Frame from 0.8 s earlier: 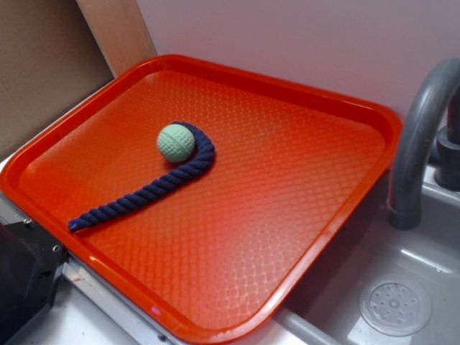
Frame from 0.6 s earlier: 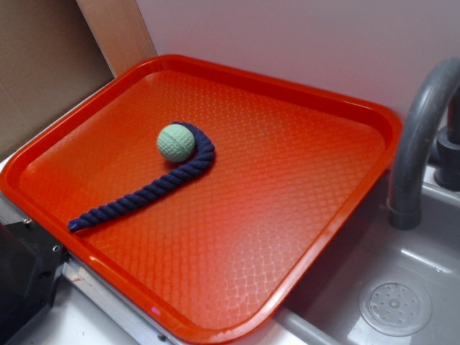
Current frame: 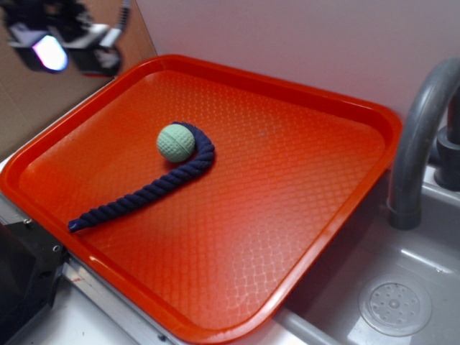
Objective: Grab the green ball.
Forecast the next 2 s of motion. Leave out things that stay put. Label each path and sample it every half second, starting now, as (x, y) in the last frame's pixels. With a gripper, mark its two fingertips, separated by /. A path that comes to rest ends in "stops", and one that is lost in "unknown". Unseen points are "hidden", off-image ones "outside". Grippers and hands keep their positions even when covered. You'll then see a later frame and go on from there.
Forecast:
robot's right gripper: (66, 66)/(109, 68) (138, 121)/(179, 121) (161, 136)/(196, 142) (171, 132)/(196, 137) (149, 115)/(171, 122)

